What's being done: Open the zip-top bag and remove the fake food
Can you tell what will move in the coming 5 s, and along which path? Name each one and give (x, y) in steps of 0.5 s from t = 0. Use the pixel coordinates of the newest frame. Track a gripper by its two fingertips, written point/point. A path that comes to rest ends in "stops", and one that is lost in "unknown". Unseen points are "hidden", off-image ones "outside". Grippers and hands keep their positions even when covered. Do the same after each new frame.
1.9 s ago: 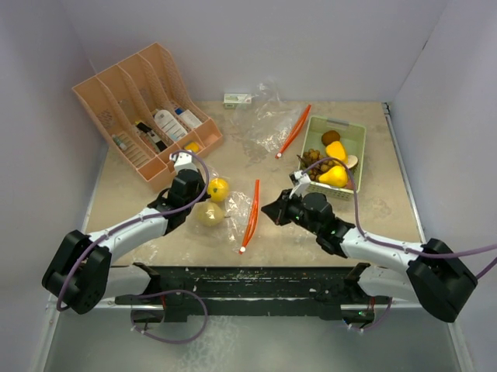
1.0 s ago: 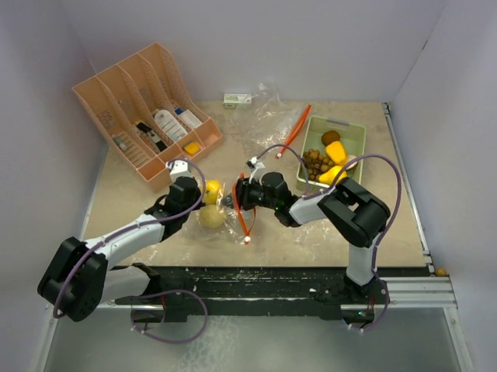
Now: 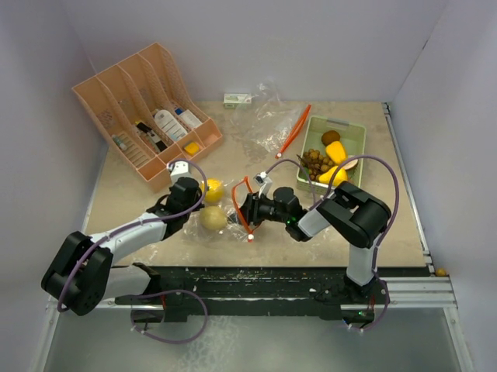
pale yellow fake fruit: (214, 219) (212, 219) (212, 219) (213, 218) (229, 212) (276, 179) (304, 153) (313, 145) (316, 142) stops
robot's left gripper: (196, 196)/(196, 196) (195, 196)/(195, 196) (196, 196)/(196, 196) (195, 196)/(195, 196) (195, 195)/(195, 195) (196, 194)/(196, 194) (198, 195)/(198, 195) (197, 194)/(197, 194) (197, 194)/(197, 194) (197, 194)/(197, 194) (198, 185)/(198, 185)
robot's right gripper: (228, 218)/(234, 216) (227, 223)/(231, 220) (228, 225)/(230, 223) (228, 224)/(228, 224) (242, 216)/(242, 216) (285, 183)/(285, 183) (319, 147)/(319, 147) (328, 122)/(328, 122) (300, 145)/(307, 144) (247, 207)/(247, 207) (229, 204)/(230, 204)

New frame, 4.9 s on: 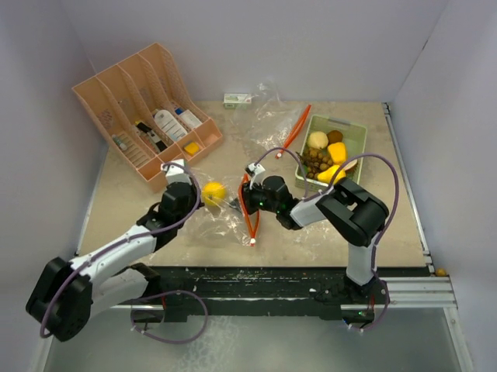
clear zip-top bag with orange zipper: (223, 208) (223, 210) (221, 211) (217, 211) (213, 212) (213, 213) (218, 210) stops
bright yellow fake apple: (214, 194) (219, 218) (217, 219) (213, 220) (211, 220) (215, 217) (253, 186) (315, 145) (338, 124) (343, 130) (347, 134)
robot's right gripper: (230, 204)/(230, 204) (226, 201)/(232, 197) (217, 210)/(229, 199) (209, 213)/(222, 202) (203, 224)/(214, 209) (204, 222)/(216, 208) (235, 193)/(252, 182) (306, 135)/(326, 137) (328, 118)/(348, 124) (338, 120)/(363, 126) (303, 126)/(329, 126)

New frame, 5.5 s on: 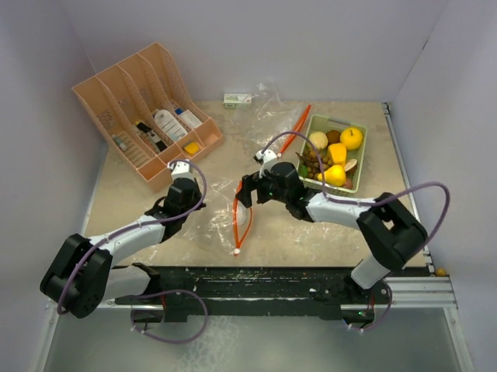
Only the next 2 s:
clear zip-top bag with orange zipper: (219, 214) (212, 216) (225, 165) (248, 153) (260, 147)
robot's left gripper: (200, 194)/(200, 194) (194, 194)/(206, 192) (187, 192)/(210, 189) (187, 193)/(210, 190) (191, 195)/(213, 192)
robot's right gripper: (237, 195)/(255, 185) (233, 190)/(233, 190) (245, 138)/(245, 138) (265, 128)/(289, 124) (277, 144)/(301, 140)

